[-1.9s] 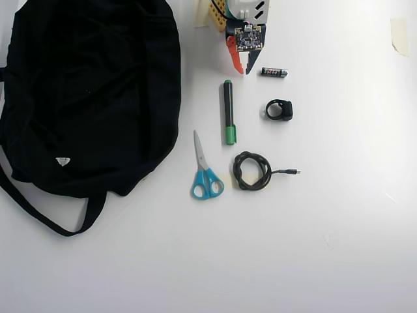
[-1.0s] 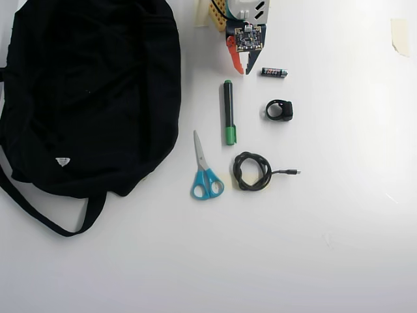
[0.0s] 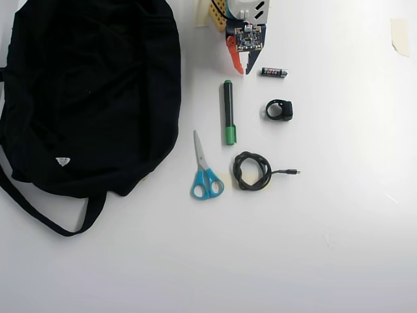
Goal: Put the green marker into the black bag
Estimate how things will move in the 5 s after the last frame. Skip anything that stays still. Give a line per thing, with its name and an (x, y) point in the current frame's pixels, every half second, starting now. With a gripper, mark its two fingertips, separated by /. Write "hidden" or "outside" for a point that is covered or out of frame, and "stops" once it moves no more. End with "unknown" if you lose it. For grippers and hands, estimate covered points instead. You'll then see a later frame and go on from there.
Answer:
gripper: (248, 74)/(248, 74) (253, 84)/(253, 84) (268, 103)/(268, 103) (277, 136)/(277, 136) (283, 162)/(283, 162) (270, 167)/(270, 167) (264, 124)/(264, 124) (264, 95)/(264, 95) (260, 91)/(260, 91) (255, 90)/(243, 98) (250, 96)/(234, 106)

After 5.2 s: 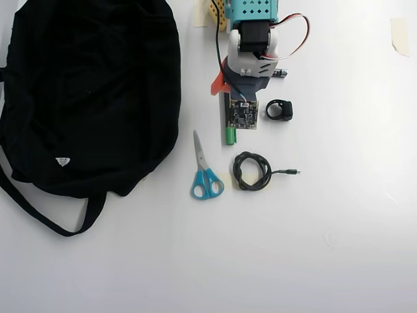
green-capped marker: (229, 112) (229, 112) (229, 112) (229, 112) (230, 112) (231, 112) (231, 112) (241, 110) (242, 96) (184, 70) (136, 59)
gripper: (249, 98)/(233, 108) (249, 103)/(233, 112) (247, 105)/(232, 114) (247, 105)/(232, 114) (246, 105)/(231, 113) (246, 105)/(243, 107) (246, 106)/(243, 108) (252, 104)/(248, 106) (255, 95)/(251, 98) (218, 88)/(213, 88) (143, 65)/(139, 63)

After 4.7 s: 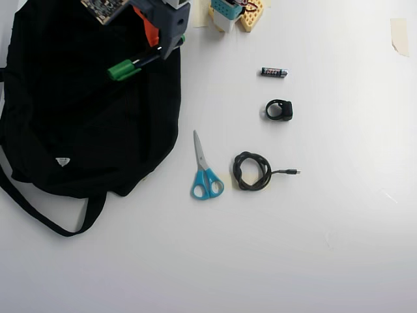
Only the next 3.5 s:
green-capped marker: (146, 58) (129, 60) (112, 62) (95, 65) stops
gripper: (184, 78)/(180, 77) (121, 76)/(118, 73) (158, 75)/(138, 67) (253, 73)/(253, 73) (252, 80)/(252, 80) (251, 74)/(250, 74) stops

